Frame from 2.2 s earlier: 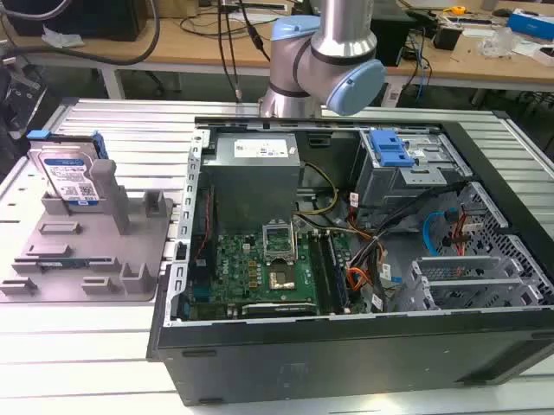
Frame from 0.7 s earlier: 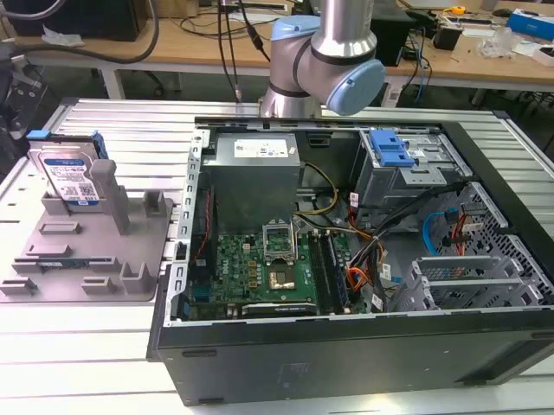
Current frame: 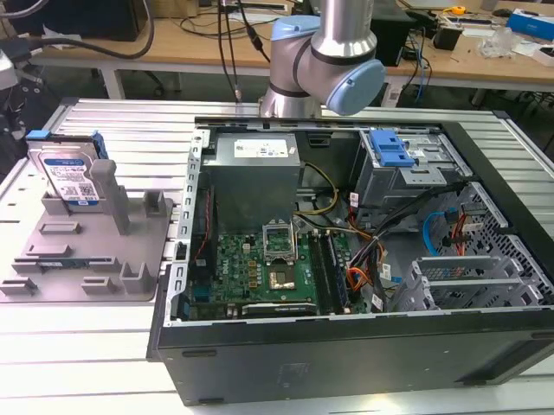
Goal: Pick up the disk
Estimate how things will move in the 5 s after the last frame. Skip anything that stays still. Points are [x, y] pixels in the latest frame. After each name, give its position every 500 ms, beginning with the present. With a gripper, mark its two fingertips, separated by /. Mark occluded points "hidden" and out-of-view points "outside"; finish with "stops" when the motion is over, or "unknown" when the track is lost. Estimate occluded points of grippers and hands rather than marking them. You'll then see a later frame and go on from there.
black two-finger gripper: [26, 153]/[0, 155] [31, 153]/[0, 159] [35, 152]/[0, 161] [36, 151]/[0, 163] [37, 151]/[0, 165] [37, 150]/[0, 166] [36, 150]/[3, 168] [35, 150]/[5, 169] [34, 150]/[7, 170] [33, 150]/[10, 171] [34, 150]/[13, 172]

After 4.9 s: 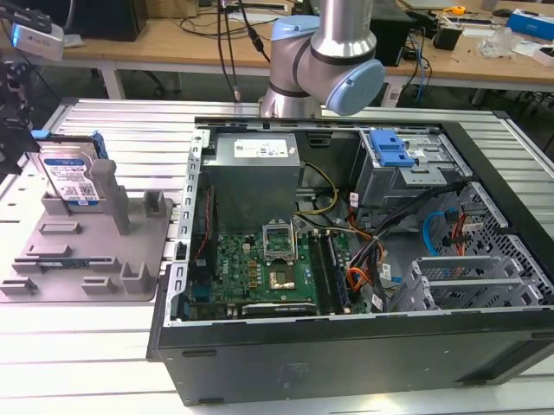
black two-finger gripper: [34, 150]/[13, 172] [34, 150]/[14, 173] [39, 144]/[21, 165] [45, 133]/[30, 151] [44, 127]/[29, 145] [42, 122]/[27, 139] [41, 123]/[26, 140] [40, 125]/[25, 141] [42, 127]/[27, 144] [45, 131]/[30, 148] [47, 134]/[32, 152]

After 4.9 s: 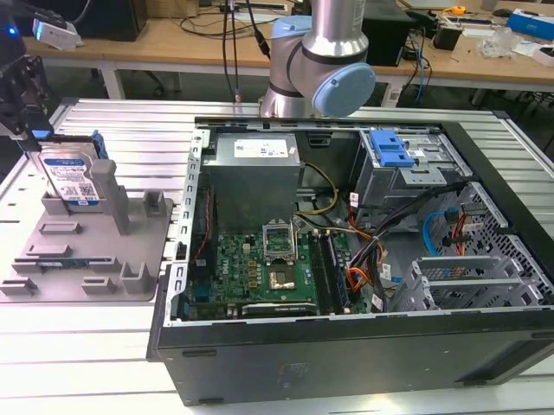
black two-finger gripper: [47, 134]/[32, 151] [48, 136]/[34, 153] [49, 140]/[36, 157] [50, 143]/[37, 159] [51, 145]/[38, 161] [51, 146]/[39, 163] [52, 148]/[40, 164] [52, 148]/[40, 165] [52, 149]/[40, 165] stops

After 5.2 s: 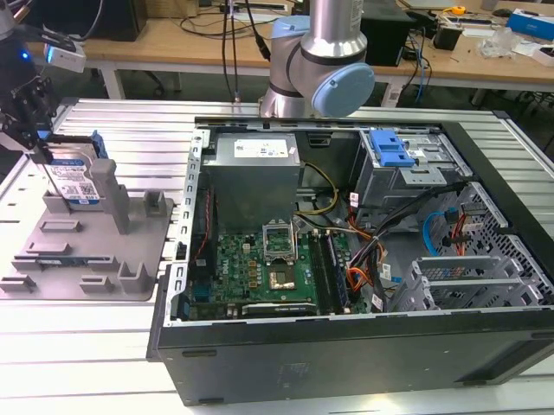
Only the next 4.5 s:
hard disk in blue caddy: [74, 170] [74, 170] [72, 167] [68, 160] [62, 150] [54, 132] [48, 115] [41, 96] [29, 72] [22, 58]
black two-finger gripper: [48, 153]/[43, 163] [48, 153]/[43, 163] [47, 150]/[41, 159] [42, 142]/[36, 151] [34, 130]/[29, 139] [23, 108]/[17, 118] [12, 86]/[7, 95] [3, 62]/[0, 71] [1, 33]/[0, 41] [0, 16]/[0, 23]

